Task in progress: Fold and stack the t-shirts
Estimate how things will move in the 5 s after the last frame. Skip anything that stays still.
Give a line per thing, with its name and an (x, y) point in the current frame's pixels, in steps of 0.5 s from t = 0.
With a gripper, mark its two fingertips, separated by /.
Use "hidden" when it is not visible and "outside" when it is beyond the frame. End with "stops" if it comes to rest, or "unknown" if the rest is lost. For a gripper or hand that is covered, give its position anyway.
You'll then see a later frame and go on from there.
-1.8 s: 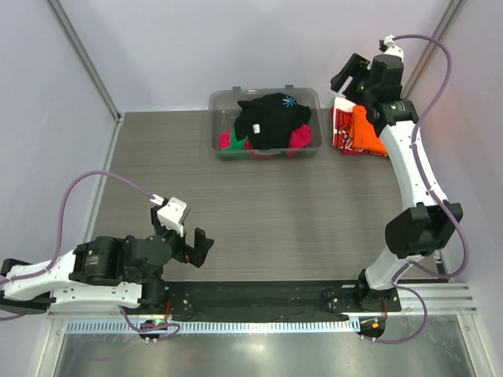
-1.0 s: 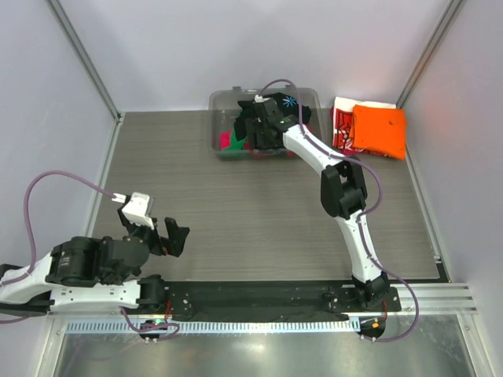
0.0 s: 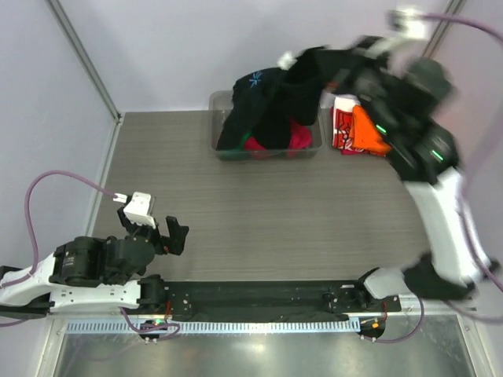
black t-shirt with blue star: (273, 99) (297, 192) (309, 236) (309, 236) (305, 235) (264, 237) (260, 237) (262, 235) (281, 234) (296, 234) (296, 234)
clear plastic bin: (266, 123) (266, 123) (266, 123) (266, 123) (250, 123) (165, 142) (146, 145) (144, 146) (140, 145) (136, 144) (143, 152)
green t-shirt: (259, 125) (259, 125) (259, 125) (259, 125) (245, 124) (158, 143) (146, 145) (146, 145) (141, 144) (138, 143) (146, 148)
pink-red t-shirt: (269, 136) (269, 136) (269, 136) (269, 136) (254, 136) (167, 154) (155, 157) (155, 158) (148, 158) (145, 158) (150, 165)
robot's left gripper: (158, 219)/(189, 226) (158, 218)/(189, 224) (187, 189)/(218, 189) (199, 144)/(220, 138) (196, 146)/(198, 145) (95, 154)/(114, 142) (190, 146)/(211, 143) (204, 162)/(223, 161) (177, 165)/(197, 163) (171, 161)/(192, 159) (168, 185)/(190, 182)
robot's right gripper: (315, 53)/(317, 53) (341, 168)/(373, 178) (310, 199)/(337, 207) (300, 217)/(325, 226) (300, 220)/(325, 228) (299, 223)/(324, 231) (296, 228)/(321, 236) (301, 225)/(323, 237) (339, 213)/(359, 232) (336, 197)/(358, 212) (330, 183)/(355, 194)

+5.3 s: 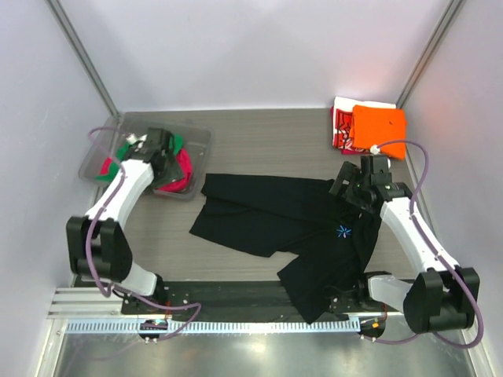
clear plastic bin: (146, 156) (148, 156) (178, 157) (174, 163) (175, 163) (162, 159) (132, 154) (127, 154) stops
green t-shirt: (151, 150) (153, 150) (178, 145) (175, 153) (173, 154) (160, 150) (141, 146) stops
pink-red t-shirt: (153, 169) (155, 169) (175, 166) (171, 176) (172, 176) (159, 171) (131, 168) (124, 169) stops
robot's left gripper: (154, 191)/(176, 180) (147, 202)/(160, 187) (142, 194)/(150, 189) (132, 171)/(154, 161) (203, 161)/(225, 154) (206, 166)/(207, 166) (163, 163)/(166, 163) (138, 158)/(163, 151) (165, 231)/(188, 224) (184, 249)/(197, 241) (191, 232)/(191, 232)
robot's right gripper: (331, 191)/(356, 203) (329, 195)/(354, 207) (325, 204)/(349, 216) (324, 203)/(347, 215) (325, 206)/(349, 218) (326, 207)/(349, 219) (325, 206)/(348, 219) (325, 204)/(348, 217) (327, 212)/(350, 228) (323, 224)/(345, 240) (324, 216)/(346, 231)

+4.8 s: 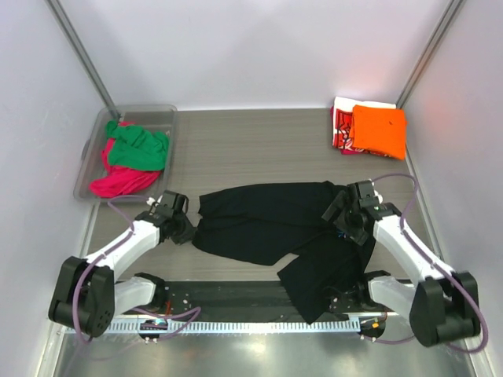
black t-shirt with blue star: (296, 239) (284, 216) (275, 197) (275, 197) (275, 197) (273, 194) (294, 182) (395, 218) (386, 223) (314, 201) (299, 235)
robot's left gripper: (194, 236)/(194, 236) (179, 225)/(179, 225) (175, 225)/(175, 225) (177, 224)/(177, 224) (177, 223)/(177, 223) (177, 220)/(177, 220) (159, 155)/(159, 155) (98, 131)/(98, 131) (158, 134)/(169, 130) (173, 168)/(183, 161) (170, 176)/(182, 168)
robot's right gripper: (324, 220)/(345, 237) (308, 186)/(330, 198) (314, 174)/(339, 183) (319, 240)/(344, 253) (314, 253)/(334, 264) (325, 247)/(325, 247) (373, 138)/(373, 138) outside (462, 139)/(463, 139) (244, 81)/(244, 81) (411, 181)/(411, 181)

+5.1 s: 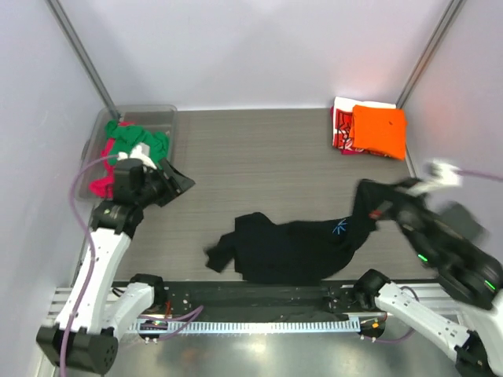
black t-shirt with blue star: (295, 243) (295, 249) (295, 249) (295, 249) (295, 249) (285, 232) (288, 195) (296, 205) (267, 201) stops
robot's left gripper: (181, 190)/(193, 181) (220, 232)/(231, 229) (244, 252)/(254, 253) (242, 247)/(255, 249) (247, 245)/(248, 245) (230, 200)/(230, 200) (126, 143)/(126, 143) (109, 123)/(109, 123) (186, 109)/(186, 109) (182, 153)/(201, 146) (194, 188)/(211, 182)
robot's right gripper: (360, 180)/(361, 180) (323, 208)/(323, 208) (323, 211)/(324, 211) (323, 211)/(323, 211) (323, 213)/(323, 213) (340, 185)/(340, 185) (495, 164)/(496, 164) outside (311, 87)/(318, 86) (302, 130)/(329, 129) (309, 172)/(333, 177)

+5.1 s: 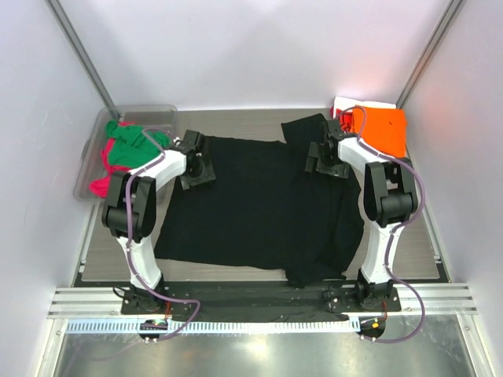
black t-shirt with blue star: (263, 203) (264, 191) stops
robot's left gripper: (196, 189)/(212, 183) (191, 189)/(206, 180) (193, 189)/(209, 180) (187, 227)/(204, 218) (184, 231)/(199, 220) (186, 225)/(202, 215) (181, 235)/(198, 225) (179, 238)/(195, 228) stops
robot's right gripper: (310, 175)/(334, 180) (303, 151)/(326, 154) (310, 146)/(336, 148) (334, 215)/(352, 222) (349, 212)/(363, 222) (341, 188)/(363, 200) (310, 249)/(322, 256) (299, 257)/(302, 259) (295, 237)/(295, 237) (296, 225)/(319, 227) (305, 267)/(322, 270)

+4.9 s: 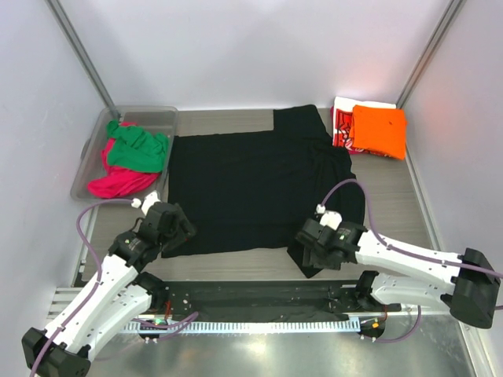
black t-shirt with blue star: (266, 191) (266, 190) (266, 188) (266, 188) (266, 188) (266, 188) (266, 186) (265, 184) (264, 179) (266, 173) (267, 170)
robot's left gripper: (179, 237)/(195, 227) (172, 238)/(185, 226) (171, 256)/(181, 245) (171, 262)/(179, 253) (170, 259)/(179, 250) (176, 249)/(176, 249) (182, 237)/(182, 237) (178, 237)/(178, 237) (191, 214)/(191, 214) (182, 197)/(182, 197) (180, 172)/(191, 165)
robot's right gripper: (307, 263)/(324, 266) (307, 275)/(310, 276) (318, 254)/(318, 254) (334, 250)/(334, 250) (334, 243)/(335, 243) (334, 242)/(335, 242) (338, 234)/(338, 235) (341, 226)/(341, 226) (337, 187)/(338, 187) (339, 169)/(340, 169) (325, 140)/(350, 140)

